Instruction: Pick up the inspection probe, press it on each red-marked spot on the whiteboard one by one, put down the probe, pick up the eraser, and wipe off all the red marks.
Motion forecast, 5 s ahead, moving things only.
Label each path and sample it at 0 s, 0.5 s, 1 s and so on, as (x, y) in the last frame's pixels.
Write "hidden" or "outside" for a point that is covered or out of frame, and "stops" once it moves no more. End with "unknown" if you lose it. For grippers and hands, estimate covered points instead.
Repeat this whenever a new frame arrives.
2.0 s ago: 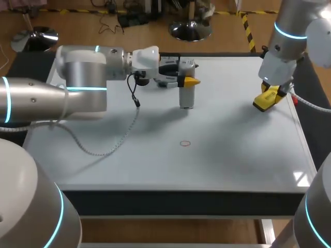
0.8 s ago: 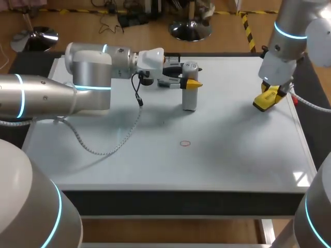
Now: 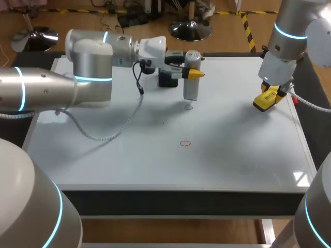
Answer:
grey inspection probe: (192, 75) (197, 50) (198, 28) (198, 17) (198, 14) stops
yellow whiteboard eraser: (269, 98) (269, 98) (269, 98) (269, 98) (269, 98) (262, 98) (243, 98) (223, 99) (202, 100) (181, 101) (184, 103)
robot's left gripper: (200, 65) (205, 39) (209, 10) (207, 4) stops
robot's right gripper: (271, 96) (271, 96) (271, 96) (271, 96) (271, 96) (271, 96) (248, 95) (219, 95) (191, 96) (181, 98) (181, 101)

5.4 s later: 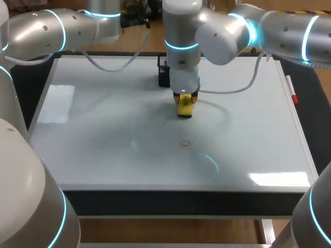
grey inspection probe: (197, 13) (197, 13) (197, 13) (197, 13) (197, 13) (197, 13) (198, 17) (202, 24) (203, 38) (200, 61) (197, 86)
yellow whiteboard eraser: (186, 104) (201, 100) (216, 97) (245, 97) (261, 102) (263, 102) stops
robot's left gripper: (207, 2) (207, 2) (207, 2) (207, 2) (207, 2) (207, 2) (208, 3) (214, 9) (213, 27) (212, 52) (206, 79)
robot's right gripper: (186, 101) (203, 100) (218, 94) (247, 95) (264, 101) stops

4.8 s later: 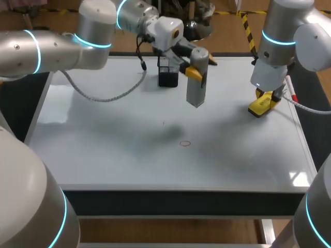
grey inspection probe: (198, 77) (195, 101) (189, 115) (187, 121) (186, 123) (186, 122) (187, 117) (178, 101) (161, 88) (142, 78) (127, 71)
robot's left gripper: (208, 68) (205, 92) (199, 106) (196, 114) (195, 115) (195, 115) (196, 111) (188, 95) (170, 78) (149, 69) (135, 61)

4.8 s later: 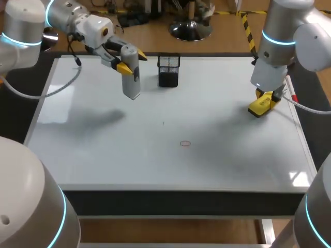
grey inspection probe: (130, 72) (123, 69) stops
yellow whiteboard eraser: (264, 103) (264, 103) (264, 103) (264, 103) (247, 117) (228, 129) (205, 137) (185, 140) (179, 141) (186, 139) (201, 136)
robot's left gripper: (138, 63) (130, 59) stops
robot's right gripper: (266, 102) (266, 102) (266, 102) (266, 102) (253, 113) (230, 126) (206, 134) (184, 136) (178, 137) (185, 136) (201, 133)

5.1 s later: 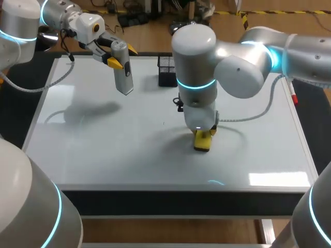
yellow whiteboard eraser: (204, 136) (210, 126) (215, 119) (215, 119) (215, 104) (210, 90) (208, 81) stops
robot's right gripper: (204, 132) (211, 123) (215, 115) (215, 115) (215, 103) (209, 86) (208, 76) (209, 76) (209, 77) (216, 71) (229, 65)

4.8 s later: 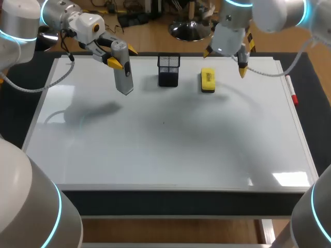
grey inspection probe: (122, 68) (122, 68) (122, 68) (123, 65) (125, 59) (128, 53) (140, 44) (152, 35) (162, 31) (168, 32) (170, 36)
robot's left gripper: (128, 58) (128, 58) (128, 58) (128, 58) (130, 57) (137, 41) (148, 28) (161, 19) (170, 17) (176, 19) (178, 23)
robot's right gripper: (224, 67) (238, 61) (248, 58) stops

